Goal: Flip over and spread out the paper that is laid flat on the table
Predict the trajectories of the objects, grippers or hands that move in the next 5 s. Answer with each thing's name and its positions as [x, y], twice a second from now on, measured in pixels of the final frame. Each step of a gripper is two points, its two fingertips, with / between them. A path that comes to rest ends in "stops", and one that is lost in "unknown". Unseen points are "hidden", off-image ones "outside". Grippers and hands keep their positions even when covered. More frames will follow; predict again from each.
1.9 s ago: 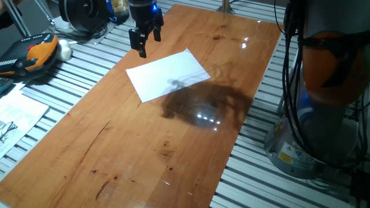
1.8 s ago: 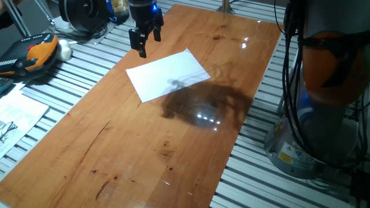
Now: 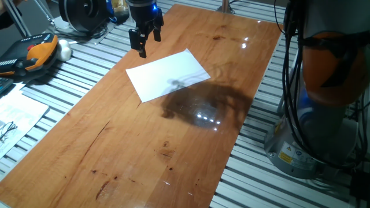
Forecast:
gripper: [143, 55]/[157, 40] [143, 55]/[157, 40] [143, 55]/[157, 40] [147, 55]/[155, 44] [149, 53]/[153, 48] [151, 49]/[151, 49] [155, 46]/[155, 46] [162, 40]/[162, 40] [170, 37]/[170, 37] [177, 38]/[177, 38] [179, 41]/[179, 41]

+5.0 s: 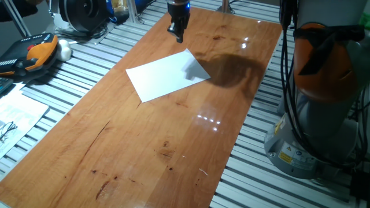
gripper: [179, 41]/[179, 41] [179, 45]/[179, 45] [180, 45]/[180, 45] [180, 44]/[180, 44] [180, 44]/[180, 44] [183, 40]/[183, 40] [188, 37]/[188, 37] [188, 37]/[188, 37] [188, 40]/[188, 40] [188, 40]/[188, 40] [188, 43]/[188, 42]

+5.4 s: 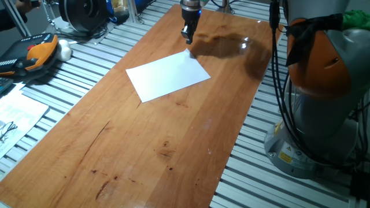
white paper sheet: [166, 76] [166, 76] [166, 76] [166, 76] [166, 76] [166, 76] [166, 76] [167, 75] [168, 75] [169, 74] [178, 67]
gripper: [188, 43]/[189, 42] [187, 45]/[190, 42] [187, 47]/[189, 43] [186, 48]/[189, 45] [186, 50]/[188, 46] [186, 51]/[189, 47] [186, 52]/[189, 48] [187, 51]/[188, 50] [187, 50]/[187, 50] [187, 44]/[187, 44] [191, 33]/[191, 33]

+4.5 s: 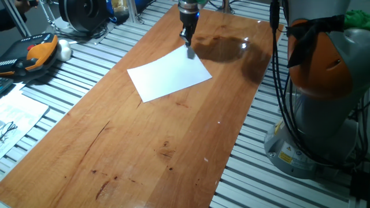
white paper sheet: [169, 74] [178, 67] [185, 61] [191, 55] [194, 53] [195, 53] [197, 53] [197, 53] [197, 53] [197, 53] [199, 50]
gripper: [188, 44]/[188, 44] [192, 32]/[192, 32] [195, 22]/[195, 22] [201, 15]/[201, 15] [207, 14]/[207, 14] stops

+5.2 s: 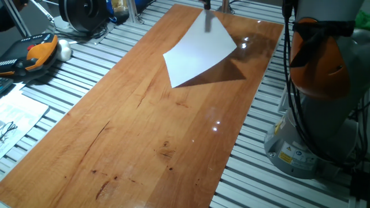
white paper sheet: [199, 49] [211, 40] [217, 34] [222, 31] [227, 31] [221, 38] [209, 50] [200, 57] [199, 58] [201, 53] [208, 45]
gripper: [207, 9]/[207, 9] outside outside outside outside outside [210, 14]/[210, 14] [210, 19]/[210, 19] [210, 20]/[210, 20] [213, 13]/[213, 13] outside

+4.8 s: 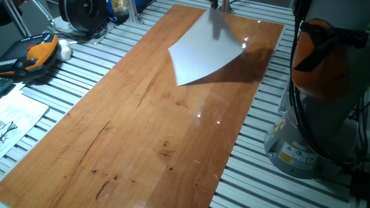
white paper sheet: [204, 49] [214, 39] [222, 31] [223, 31] [224, 30] [221, 30] [220, 29] [221, 27] [223, 25] [223, 12] [217, 16]
gripper: [216, 4]/[216, 4] outside outside outside outside outside outside outside outside outside outside

